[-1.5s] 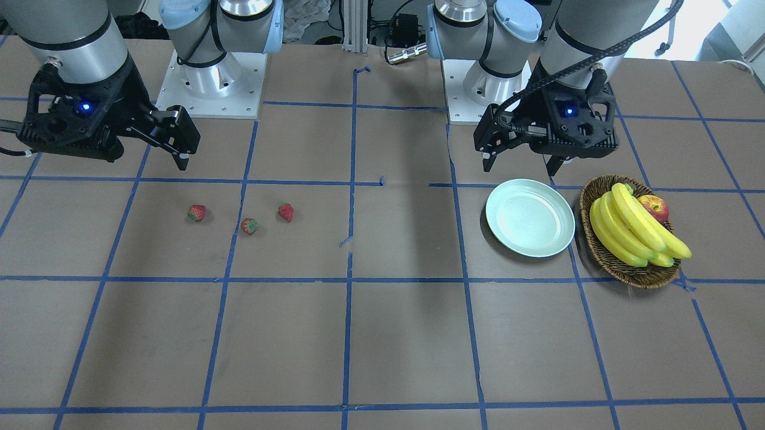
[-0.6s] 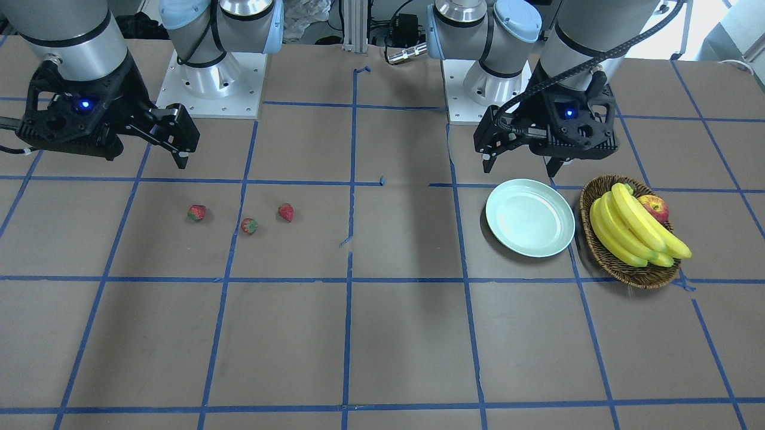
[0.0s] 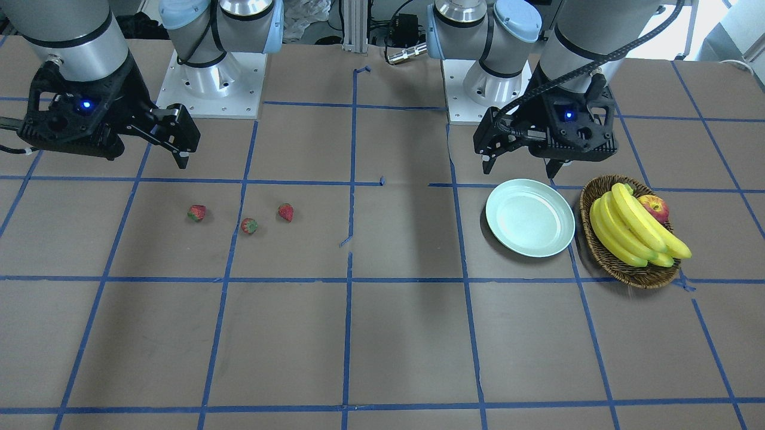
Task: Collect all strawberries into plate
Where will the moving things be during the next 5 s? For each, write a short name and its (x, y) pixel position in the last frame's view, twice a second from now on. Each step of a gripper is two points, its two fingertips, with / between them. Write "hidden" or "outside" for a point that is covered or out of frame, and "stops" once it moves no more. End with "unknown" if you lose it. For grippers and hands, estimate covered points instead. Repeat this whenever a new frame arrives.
red strawberry: (197, 213) (197, 213) (197, 213) (197, 213) (197, 213) (197, 213) (197, 213) (197, 216) (197, 223) (197, 229) hidden
robot's right gripper: (183, 163)/(117, 155) (185, 164)/(121, 157) (200, 184)/(141, 179) (199, 188)/(144, 189) (201, 193)/(149, 195) (195, 204)/(150, 206) (210, 203)/(169, 205) (214, 212)/(174, 214) (204, 215)/(187, 216) (204, 229)/(187, 230) (303, 223)/(287, 221)

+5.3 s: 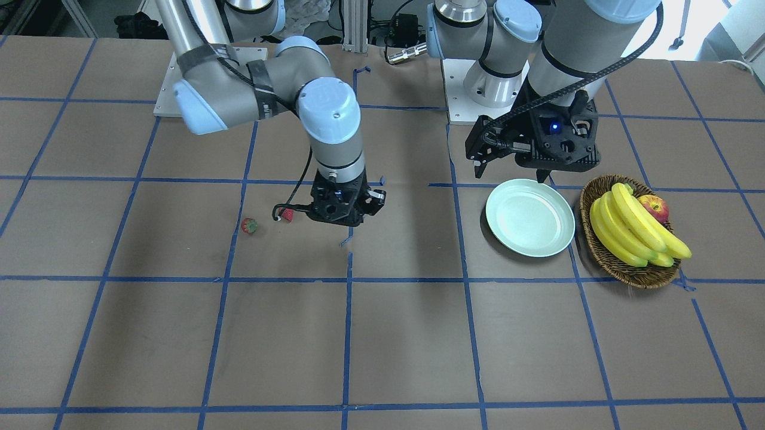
robot's right gripper: (356, 218)/(340, 216) (387, 229)/(373, 227) (376, 230)/(340, 226) (297, 220)/(252, 218) (263, 216)/(221, 217) (262, 222)/(226, 221) (255, 232)/(240, 231) (322, 242)/(307, 239) (414, 237)/(400, 234) (428, 233)/(406, 228) (366, 236)/(323, 228)

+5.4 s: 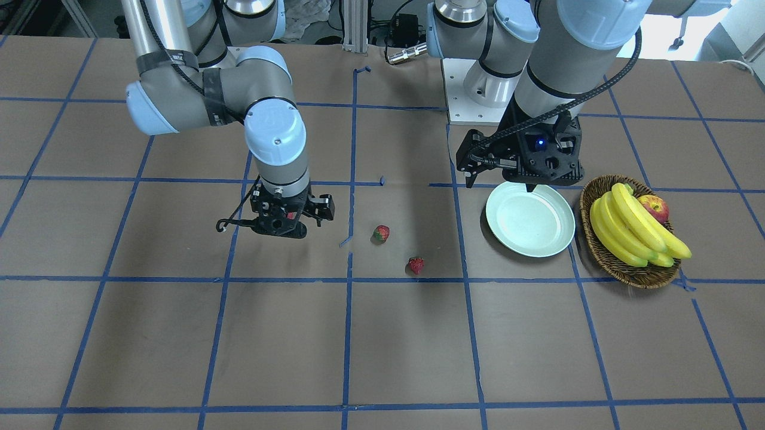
red strawberry: (286, 211) (290, 218) (294, 225) (311, 233) (340, 241) (368, 250) stops
robot's left gripper: (525, 187)/(471, 183) (523, 187)/(470, 184) (524, 187)/(470, 184) (524, 188)/(470, 185) (524, 188)/(470, 185) (524, 188)/(470, 185) (525, 188)/(470, 185) (525, 188)/(470, 185) (524, 189)/(470, 185) (495, 206)/(443, 206) (453, 243)/(407, 244)
robot's right gripper: (308, 216)/(266, 212) (302, 208)/(265, 206) (293, 212)/(279, 211) (331, 242)/(317, 241) (371, 246)/(357, 244) (368, 246)/(329, 241) (250, 224)/(199, 221) (166, 180)/(101, 179) (158, 157)/(91, 154) stops

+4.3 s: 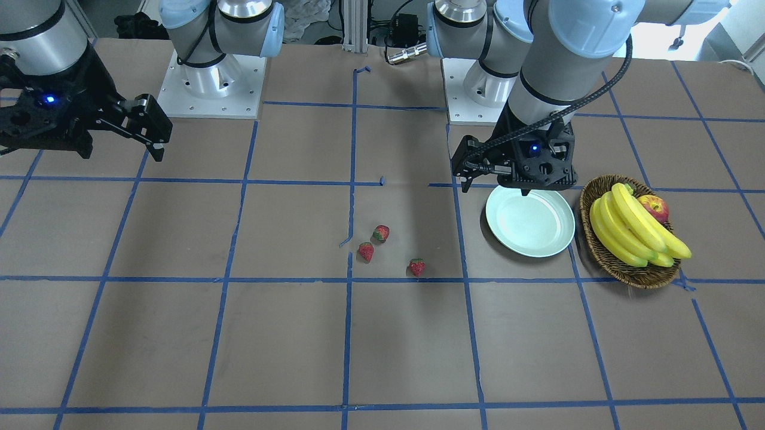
robot's left gripper: (518, 192)/(464, 190) (465, 231)/(416, 232) (447, 248)/(404, 250) (440, 256)/(401, 257) (435, 269)/(399, 271) (423, 269)/(405, 270) (446, 251)/(432, 251) (509, 214)/(494, 213) (536, 207)/(519, 205) (493, 213)/(450, 214) (419, 216)/(379, 219)

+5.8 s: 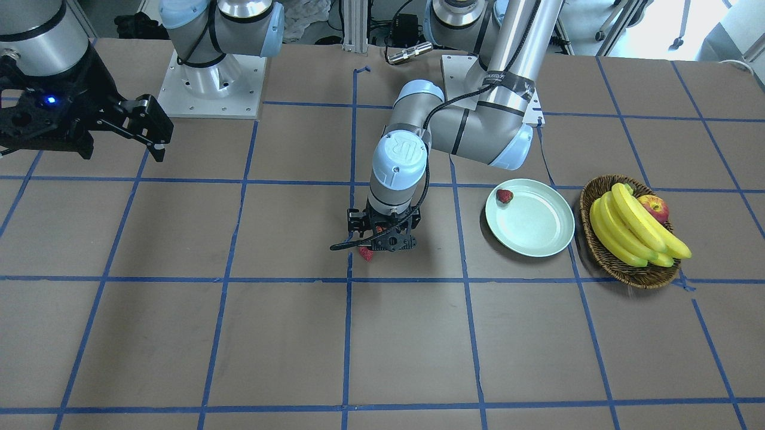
red strawberry: (381, 234) hidden hidden hidden (522, 211) (523, 211) (523, 209) (524, 208) (524, 208) (524, 208) hidden
robot's left gripper: (397, 230)/(364, 232) (386, 235)/(371, 235) (431, 226)/(416, 226) (523, 209)/(507, 208) (538, 208)/(516, 207) (526, 217)/(486, 219) (448, 229)/(407, 235) (400, 241)/(364, 247) (382, 243)/(352, 249) (373, 252)/(359, 254) (447, 238)/(432, 239)

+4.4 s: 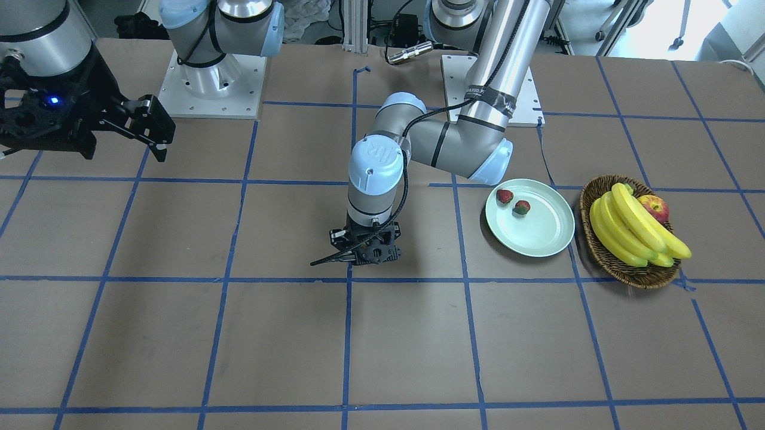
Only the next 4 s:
red strawberry: hidden hidden (533, 225) hidden hidden (547, 203) stops
robot's left gripper: (371, 252)/(357, 254) (432, 240)/(418, 241) (525, 226)/(510, 225) (549, 217)/(526, 215) (536, 201)/(486, 196) (523, 148)/(467, 137) (529, 147)/(472, 138) (536, 152)/(478, 145) (530, 153)/(472, 148)

